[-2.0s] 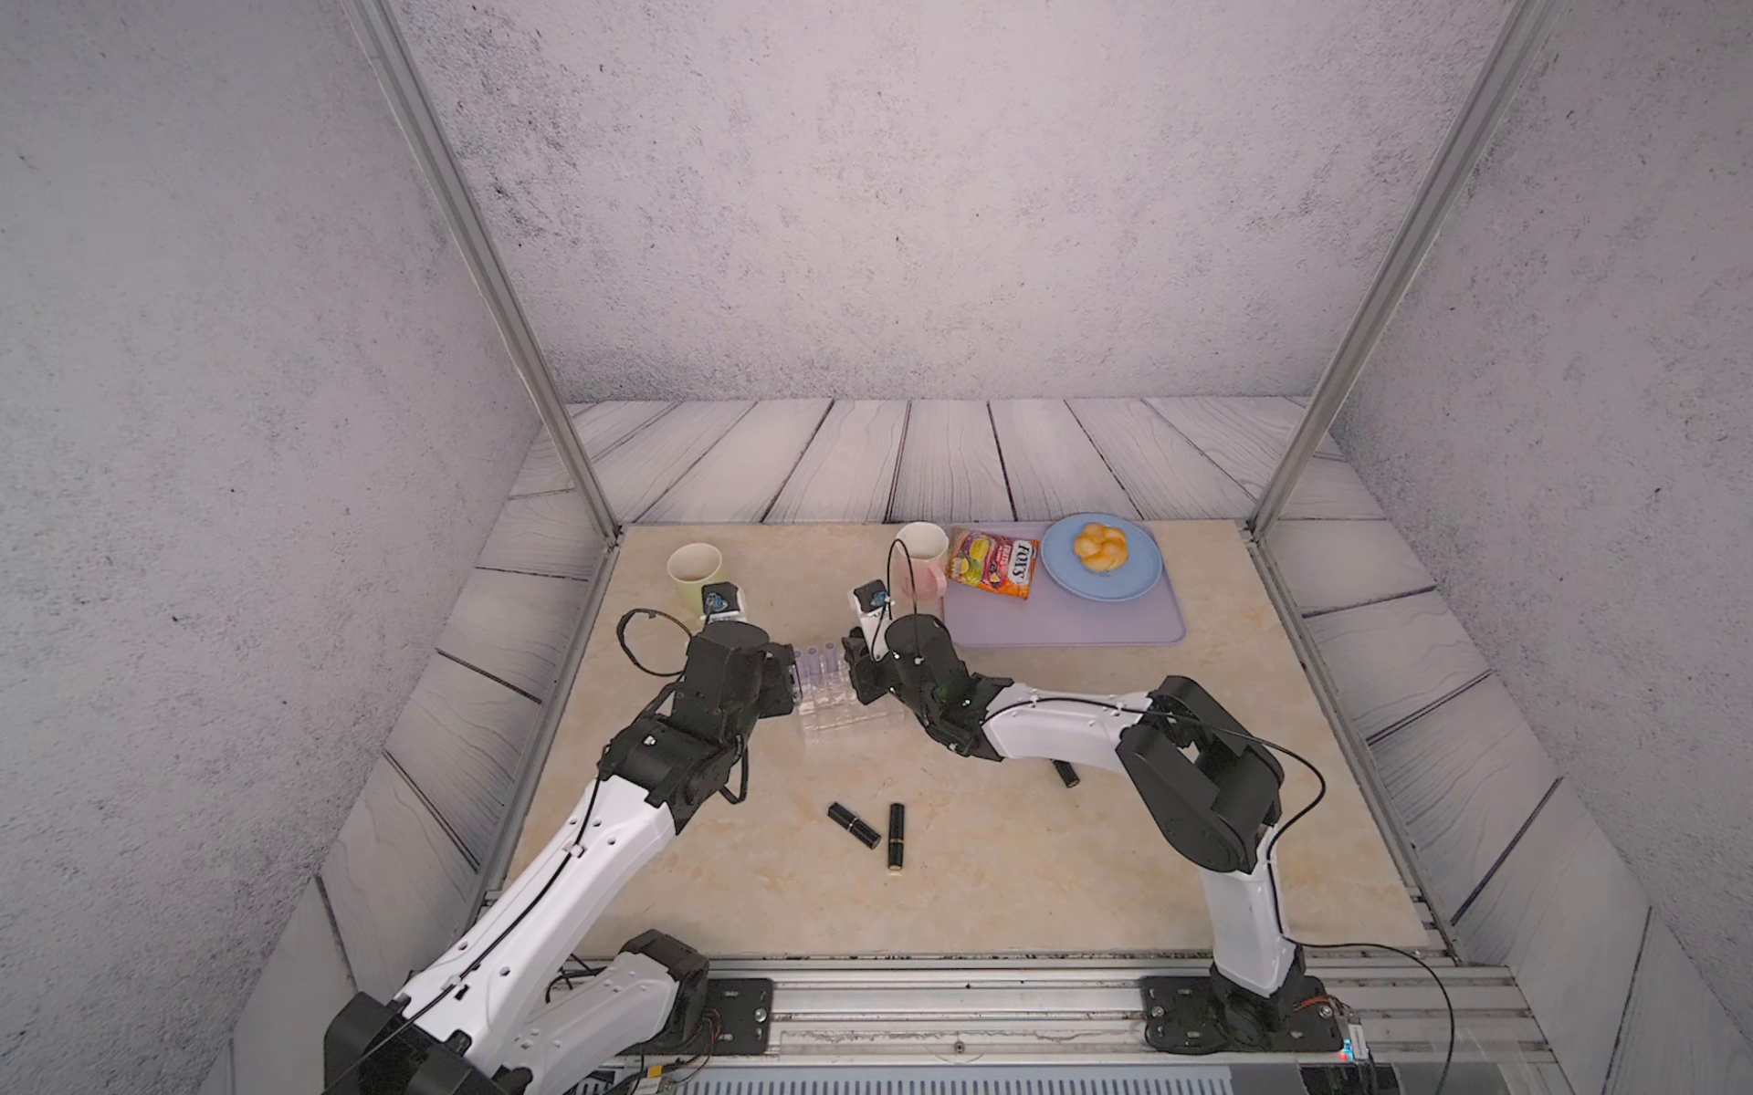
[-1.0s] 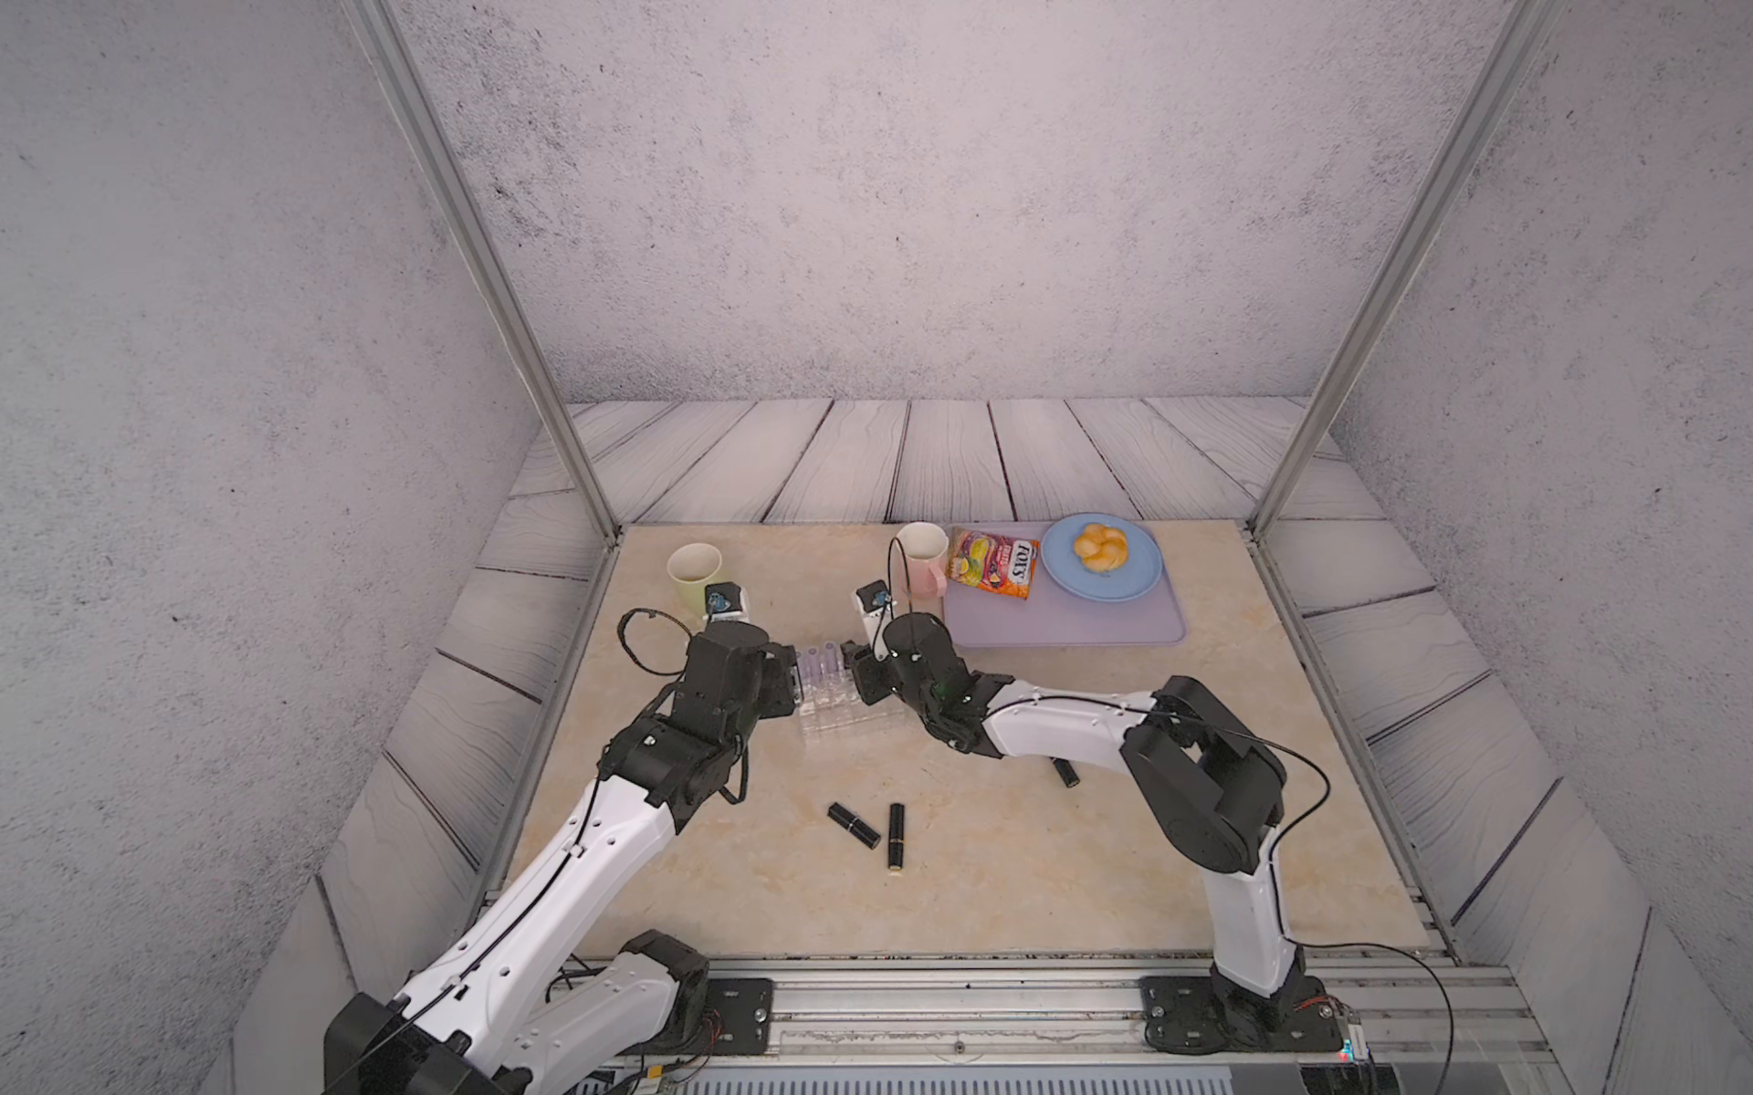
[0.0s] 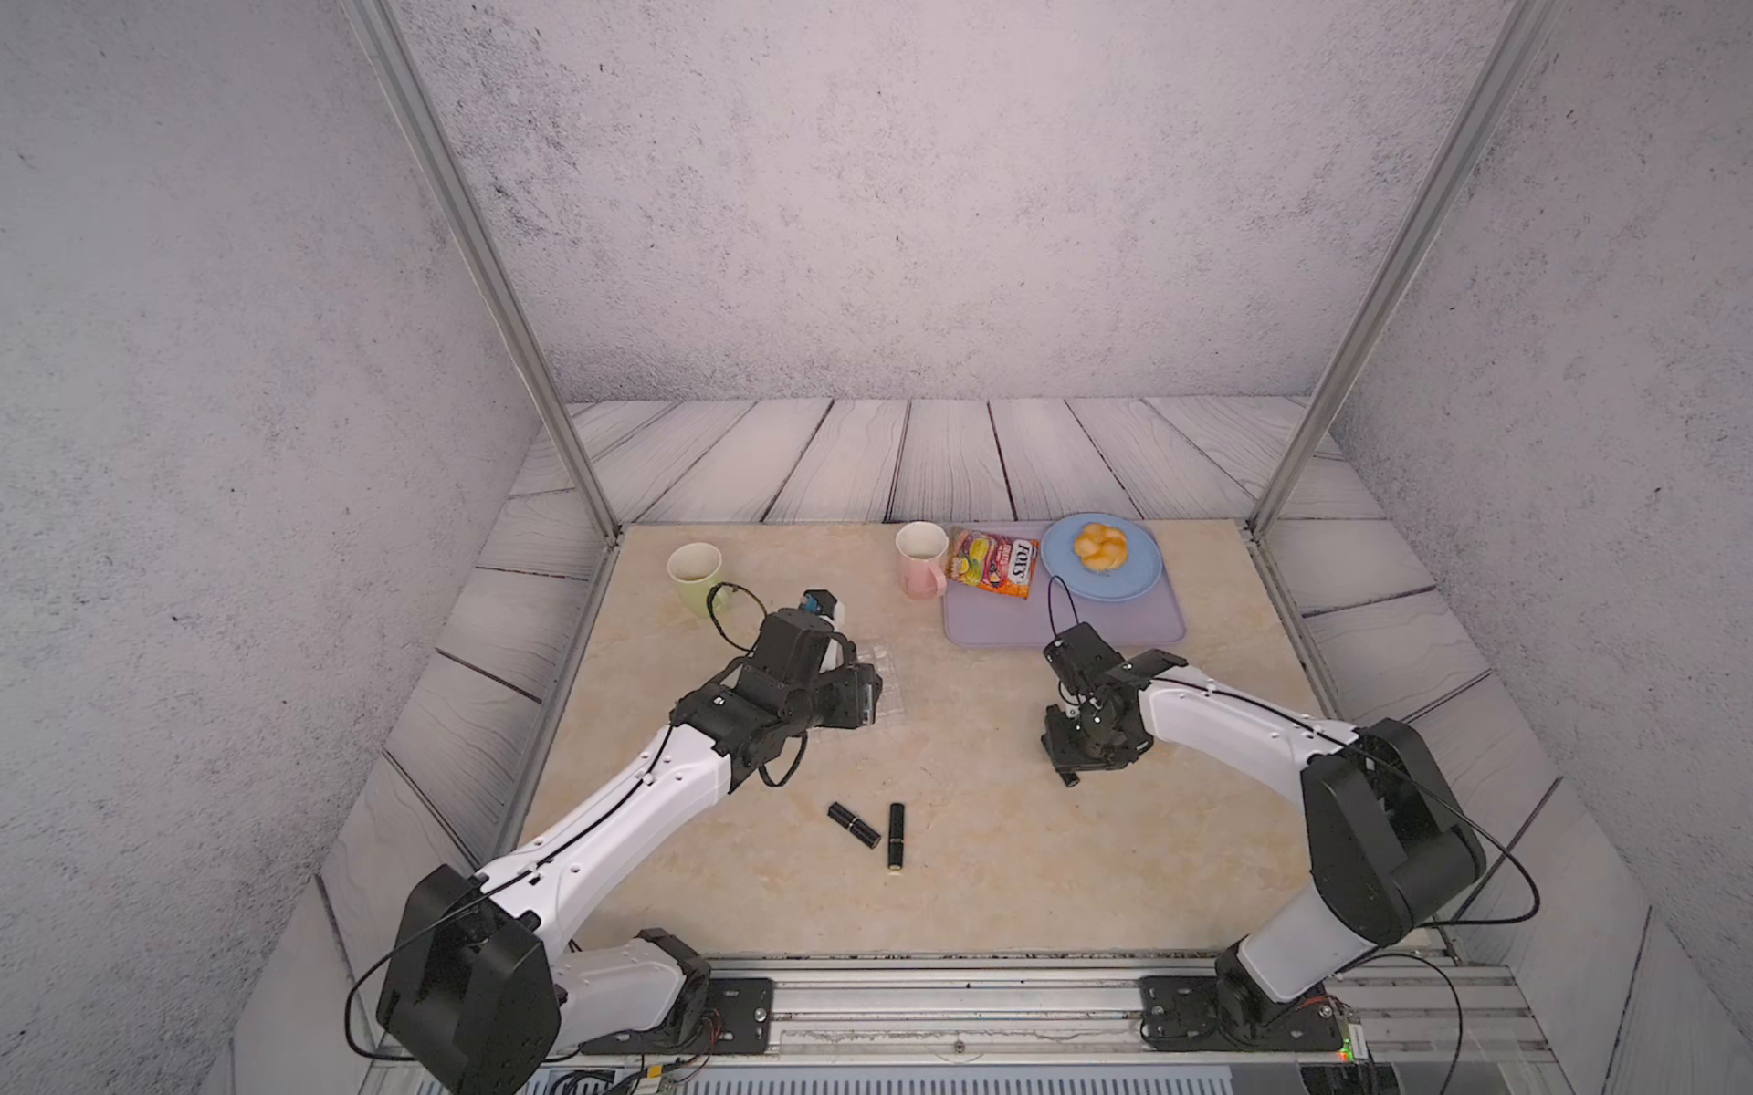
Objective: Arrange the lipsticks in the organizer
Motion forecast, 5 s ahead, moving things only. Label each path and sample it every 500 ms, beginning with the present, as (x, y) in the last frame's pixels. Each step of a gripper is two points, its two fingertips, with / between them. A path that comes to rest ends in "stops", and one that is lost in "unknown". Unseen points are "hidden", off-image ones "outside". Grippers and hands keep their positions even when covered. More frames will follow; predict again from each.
black lipstick: (1060, 761) (1052, 761) (1044, 761) (1006, 713) (961, 668) (934, 653) (925, 653) (922, 657) (925, 656) (949, 647) (961, 662)
robot's left gripper: (834, 682)/(880, 684) (835, 683)/(881, 685) (835, 683)/(882, 685) (841, 678)/(884, 676) (924, 700)/(950, 703) (941, 688)/(949, 690) (920, 685)/(931, 691) (917, 688)/(928, 694) (911, 679)/(934, 690) (865, 650)/(908, 659) (824, 645)/(869, 643)
robot's right gripper: (1057, 761)/(1087, 759) (1046, 766)/(1068, 764) (1026, 745)/(1046, 745) (1001, 692)/(1013, 693) (944, 642)/(951, 641) (930, 632)/(936, 633) (928, 636)/(938, 642) (920, 644)/(930, 650) (922, 643)/(928, 646) (956, 625)/(964, 623) (959, 661)/(970, 651)

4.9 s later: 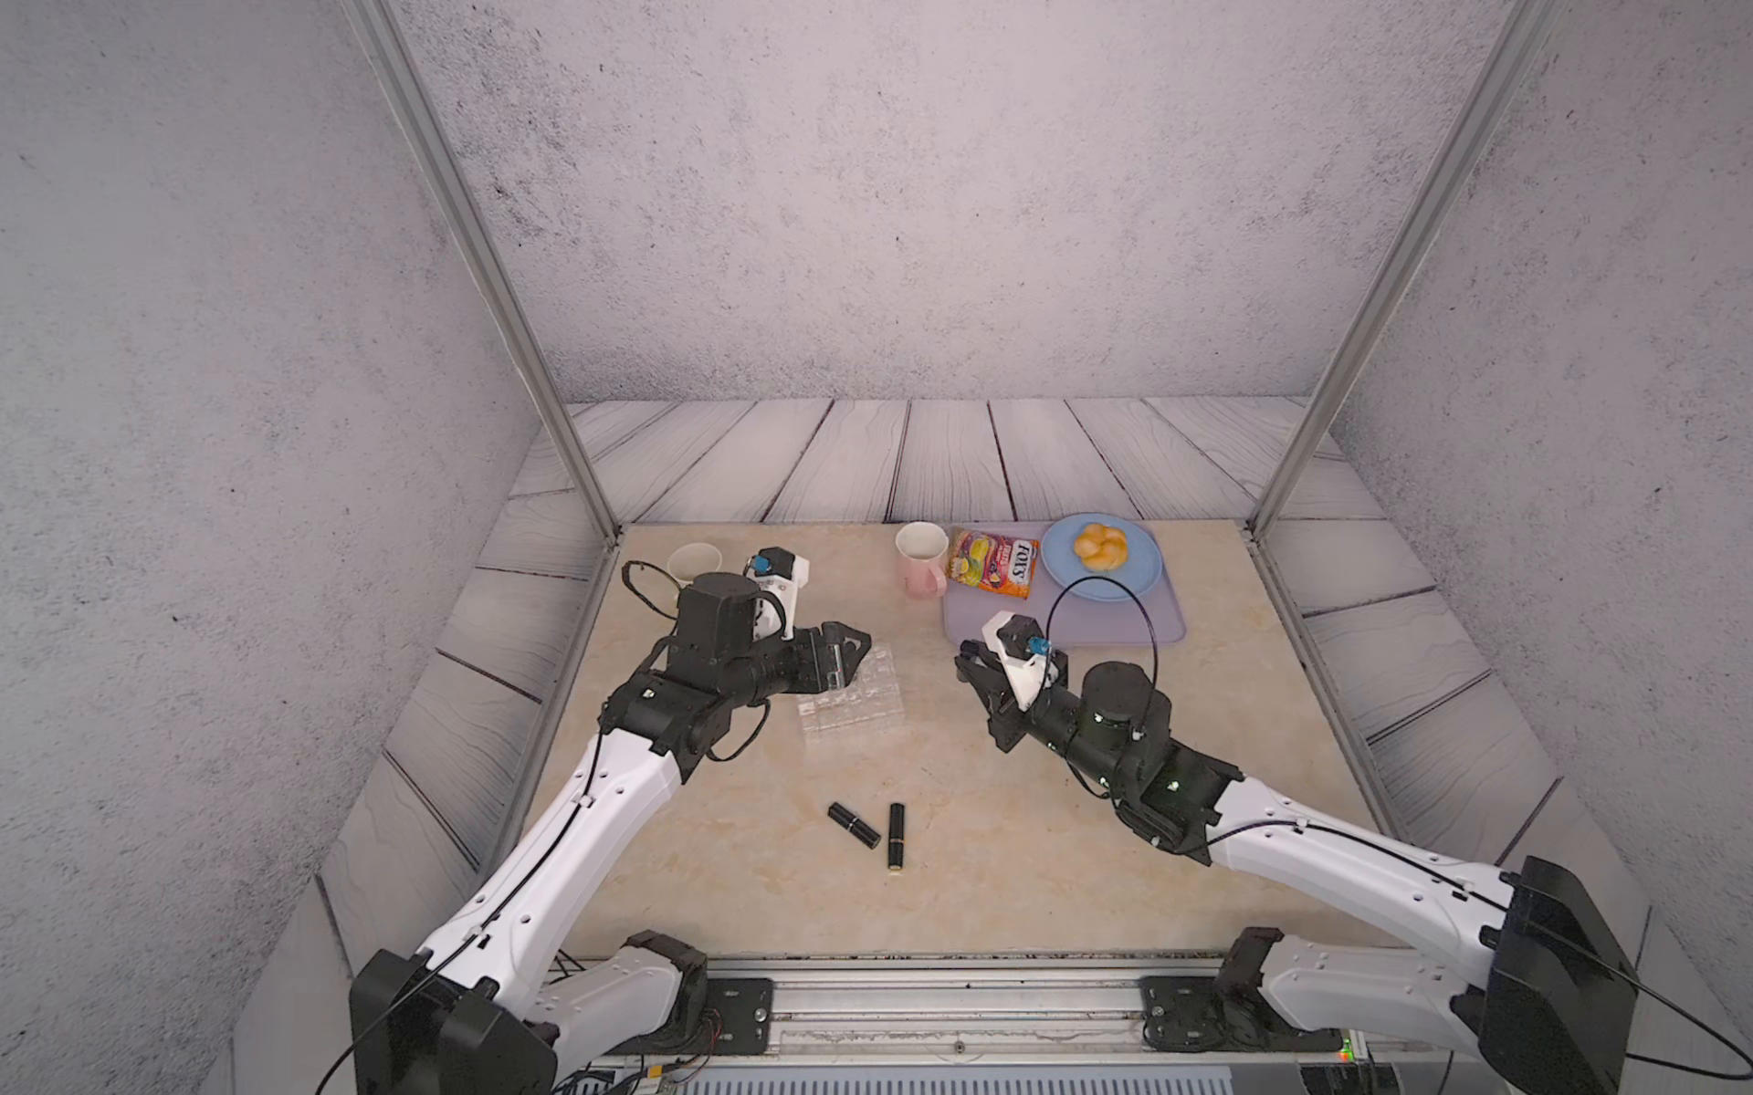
black lipstick: (964, 662) (948, 662) (882, 638) (871, 652) stops
black lipstick: hidden hidden hidden hidden hidden hidden (1060, 731) (1060, 731) (1059, 730) (1057, 728) (1010, 705)
robot's left gripper: (825, 642)/(869, 640) (803, 646)/(849, 639) (721, 674)/(770, 656) (721, 680)/(769, 661) (724, 683)/(770, 664) (729, 684)/(773, 665) (798, 660)/(839, 651) (839, 678)/(882, 675) stops
robot's right gripper: (959, 657)/(970, 648) (938, 652)/(949, 642) (875, 629)/(885, 623) (866, 640)/(876, 636) (860, 640)/(869, 636) (861, 645)/(881, 635) (1003, 609)/(1031, 612) (1060, 705)/(1094, 707) (1045, 714)/(1070, 714) (1048, 721)/(1060, 722) (943, 679)/(952, 670)

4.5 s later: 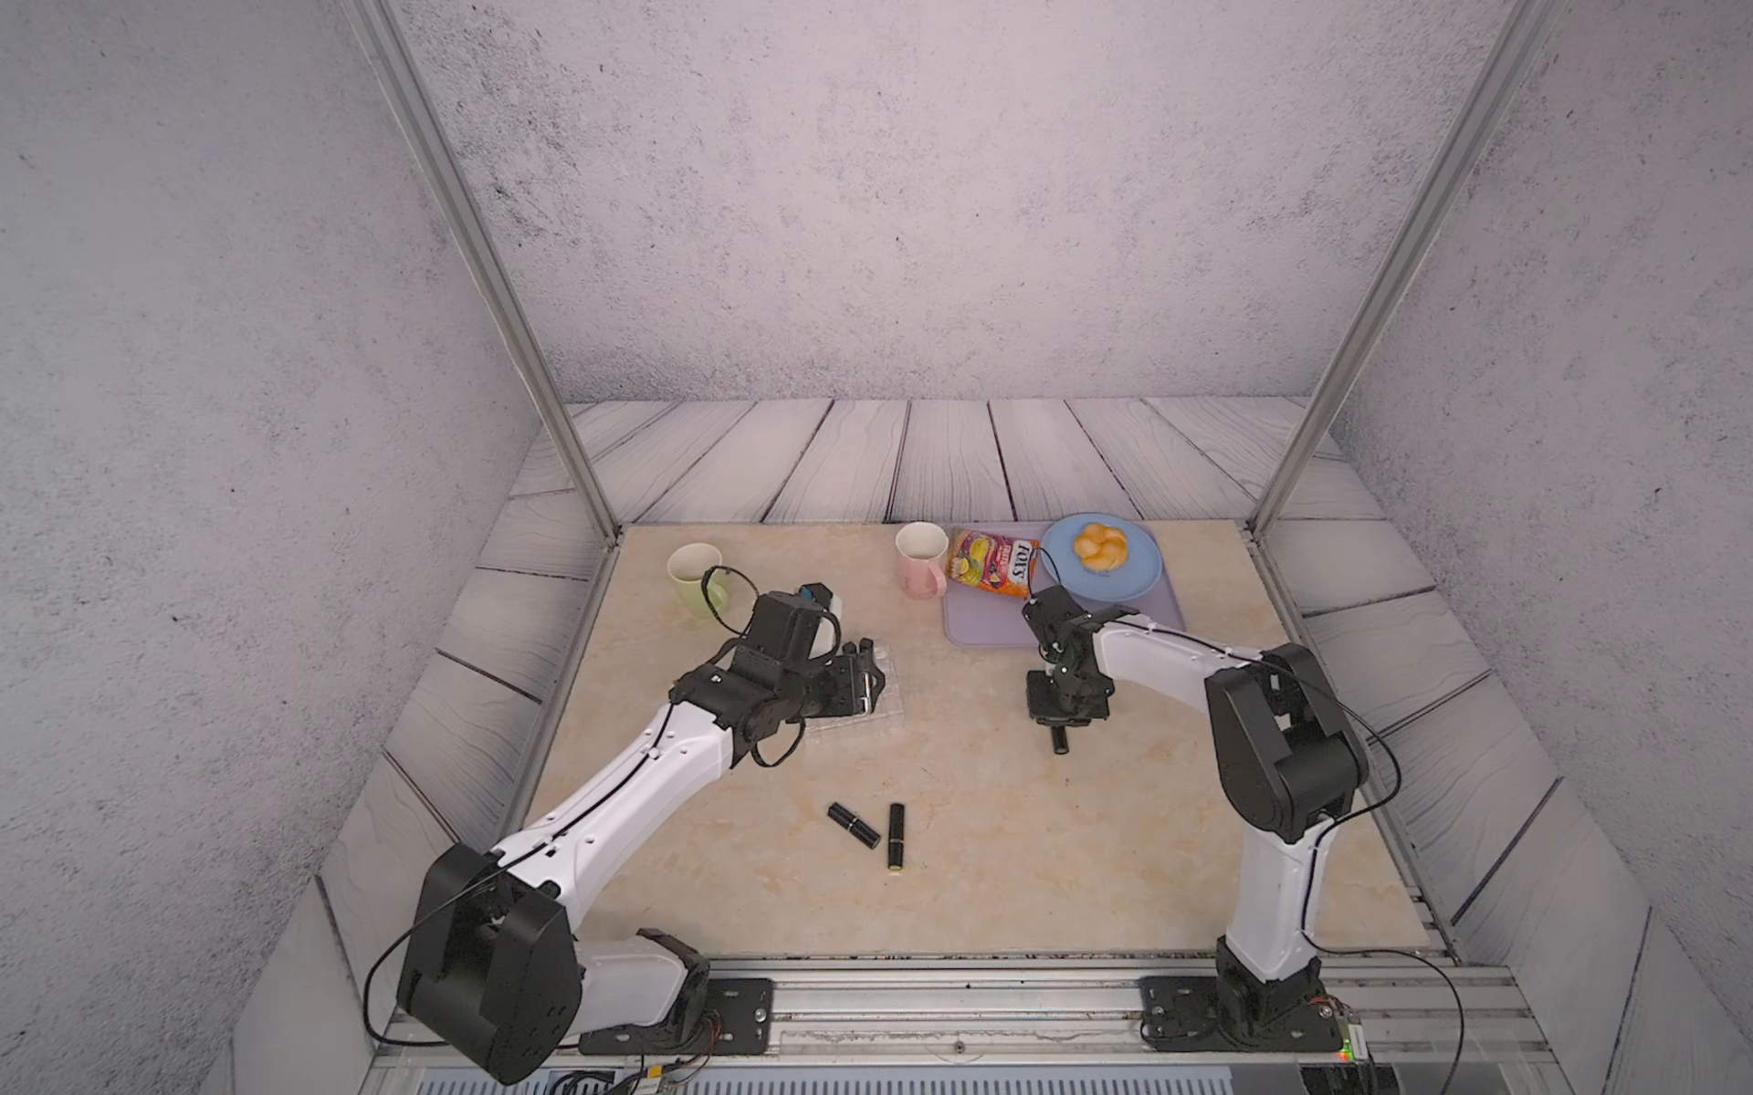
black lipstick: (1057, 728) (1010, 705) (962, 683) (915, 660) (903, 653) (892, 647) stops
robot's left gripper: (840, 683)/(884, 680) (840, 676)/(883, 676) (829, 673)/(873, 677) (743, 699)/(787, 682) (724, 713)/(766, 691) stops
robot's right gripper: (1048, 721)/(1060, 722) (943, 679)/(952, 671) (921, 693)/(928, 680) (905, 653)/(915, 647) (886, 631)/(895, 626) (879, 625)/(888, 621) (877, 628)/(886, 624) (879, 628)/(888, 625) (878, 629)/(887, 627) stops

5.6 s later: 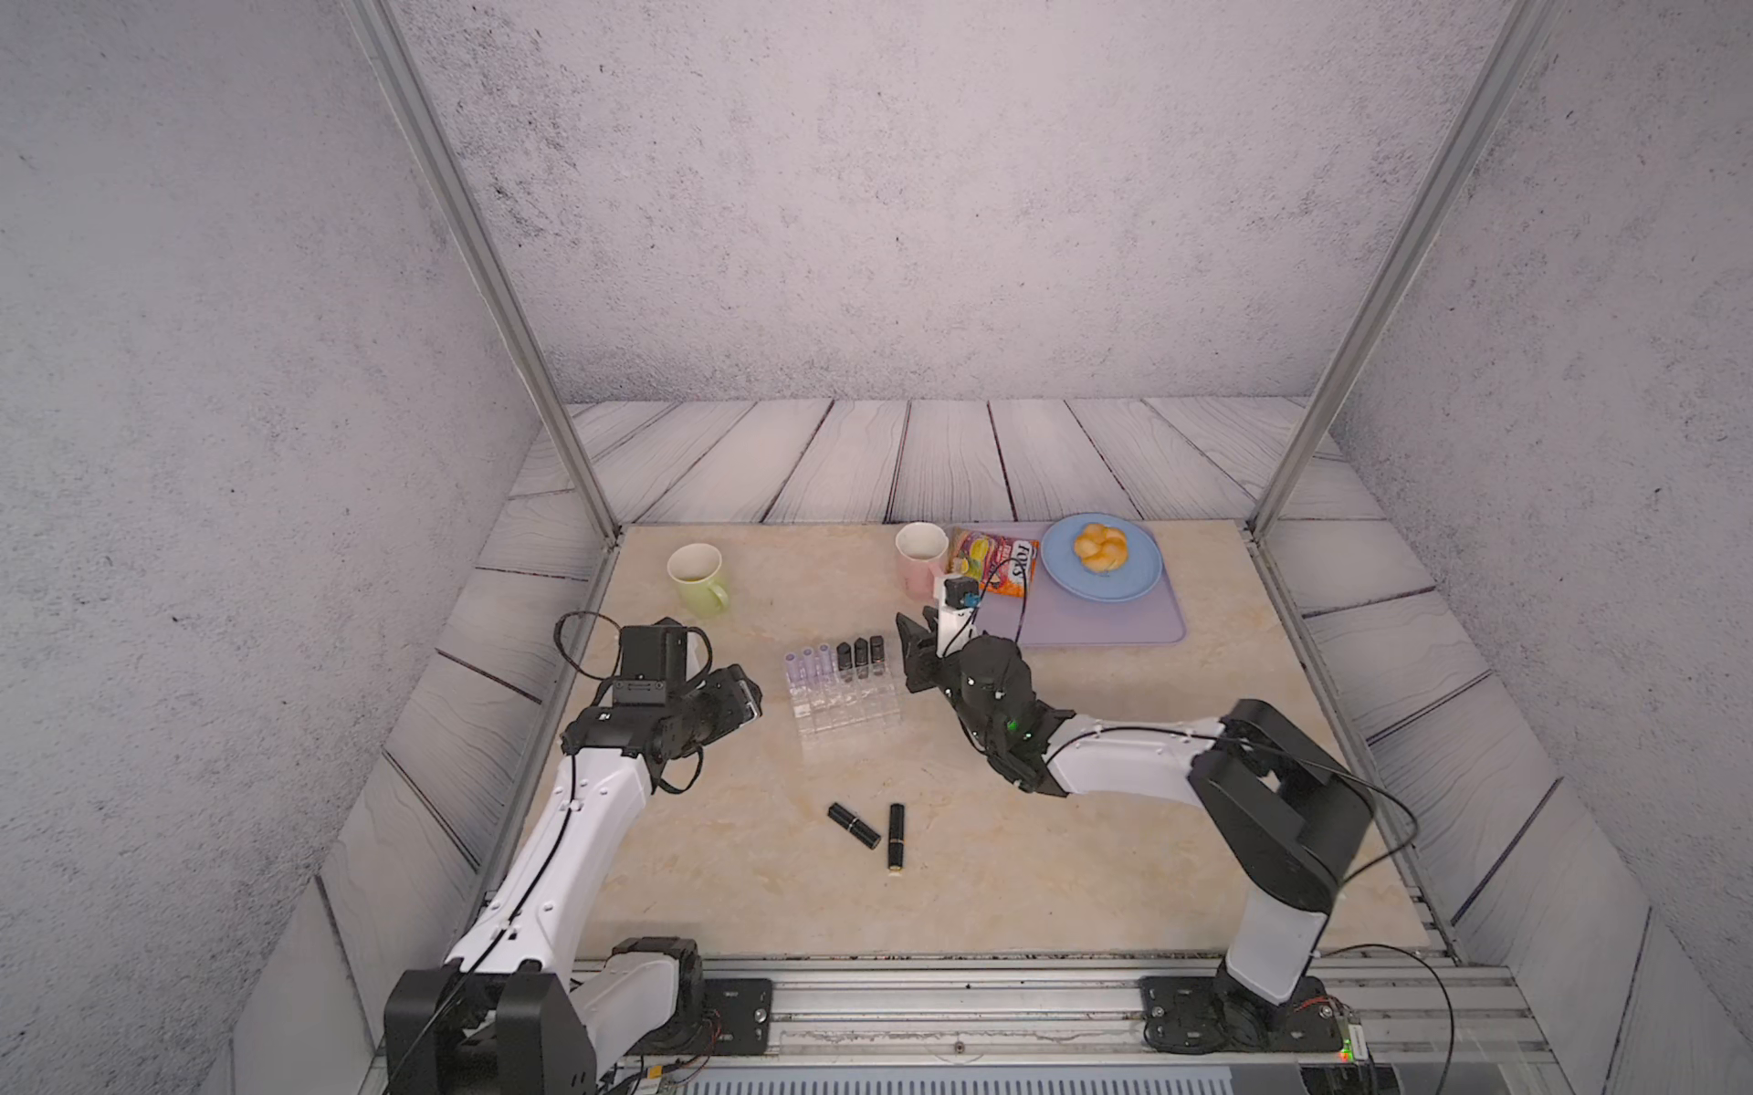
black lipstick: (852, 824) (852, 824) (852, 824) (855, 823) (869, 797) (898, 735) (909, 695) (896, 688) (882, 682) (873, 682) (868, 684)
robot's left gripper: (719, 715)/(760, 692) (723, 750)/(770, 729) (664, 729)/(714, 701) (664, 730)/(713, 700) (704, 707)/(749, 682) (865, 736)/(897, 746) (888, 725)/(917, 752) (894, 708)/(904, 719) (867, 693)/(879, 707) stops
robot's right gripper: (899, 616)/(923, 611) (902, 762)/(930, 750) (847, 829)/(872, 804) (839, 837)/(858, 816) (857, 775)/(866, 766) (901, 728)/(908, 716) (904, 700)/(911, 688) (885, 694)/(894, 681) (891, 665)/(908, 656) (868, 675)/(884, 669) (867, 675)/(876, 672)

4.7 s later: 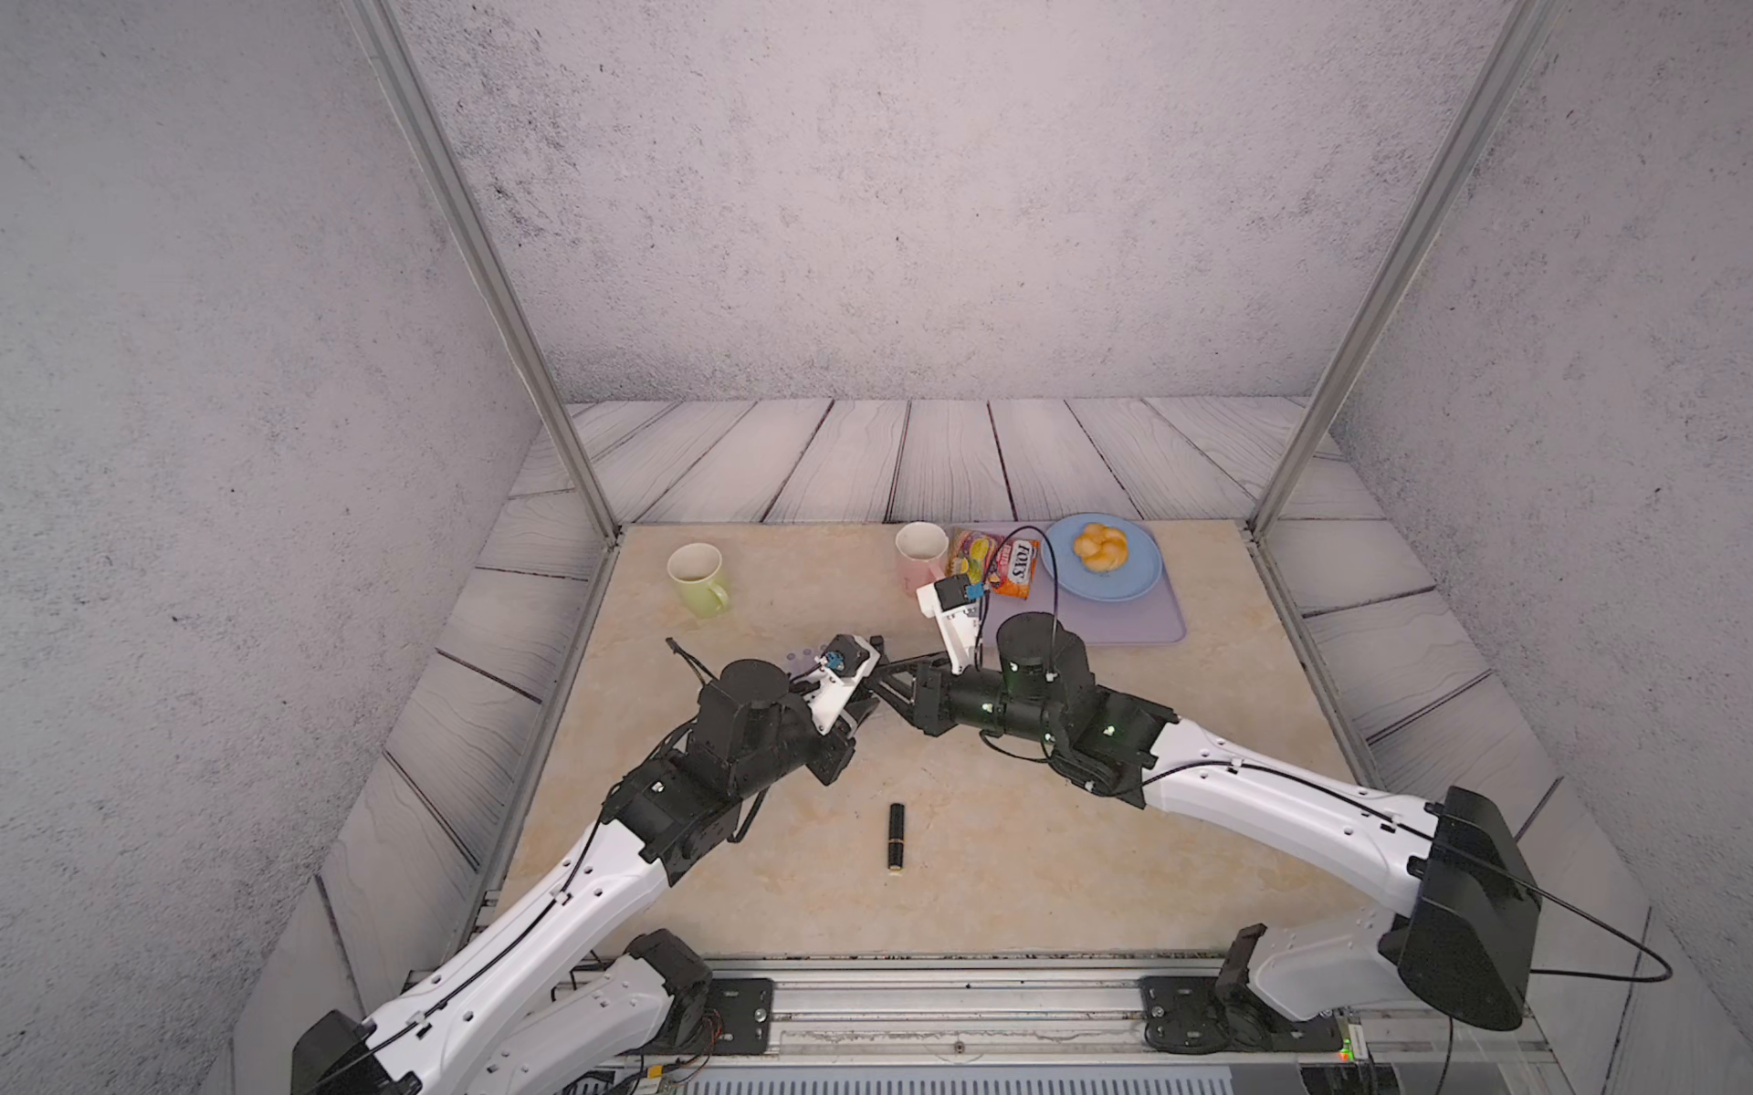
black lipstick: (871, 684) (866, 684) (863, 676) (852, 646) (800, 671) (800, 680) stops
robot's left gripper: (863, 690)/(876, 702) (857, 690)/(870, 702) (843, 676)/(873, 700) (673, 632)/(757, 634) (674, 673)/(743, 649) (673, 673)/(742, 646) (675, 673)/(744, 646) (676, 674)/(745, 647) (676, 674)/(747, 651) (694, 717)/(763, 694) (693, 716)/(763, 693)
robot's right gripper: (868, 674)/(879, 671) (862, 672)/(875, 670) (859, 662)/(867, 660) (842, 661)/(851, 656) (795, 667)/(804, 660) (792, 680)/(802, 673) (797, 683)/(806, 677) (801, 685)/(825, 668) (882, 691)/(910, 682) (900, 832)/(937, 814) (884, 838)/(917, 821)

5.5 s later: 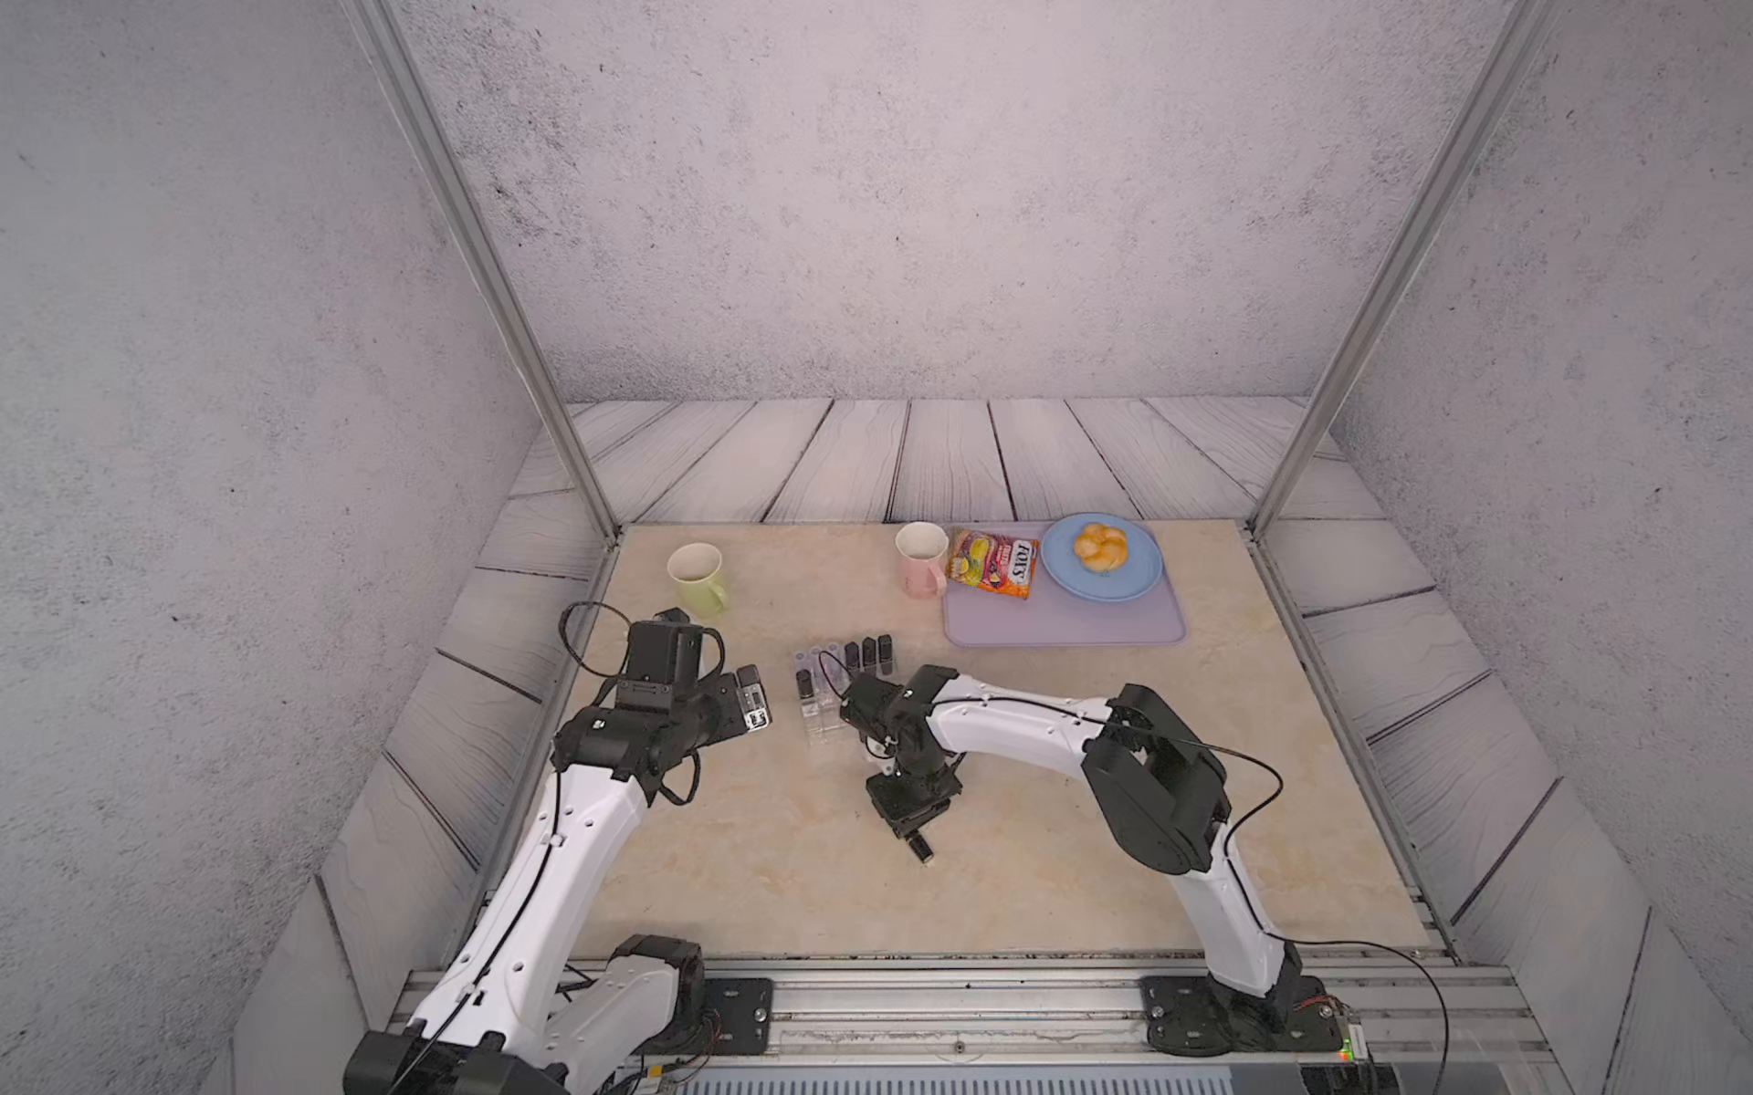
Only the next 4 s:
black lipstick: (909, 832) (907, 791) (890, 701) (912, 665) (904, 668) (893, 662) (894, 665) (892, 666) (876, 668)
robot's left gripper: (693, 716)/(763, 693) (699, 717)/(768, 695) (754, 703)/(809, 690) (875, 710)/(907, 716) (895, 697)/(905, 701) (880, 685)/(892, 694) (880, 688)/(892, 698) (852, 679)/(897, 707) (696, 649)/(750, 635)
robot's right gripper: (898, 834)/(914, 826) (894, 789)/(903, 783) (884, 698)/(892, 690) (907, 657)/(914, 656) (897, 663)/(902, 664) (898, 647)/(912, 651) (893, 656)/(904, 660) (899, 654)/(907, 657) (855, 681)/(864, 676)

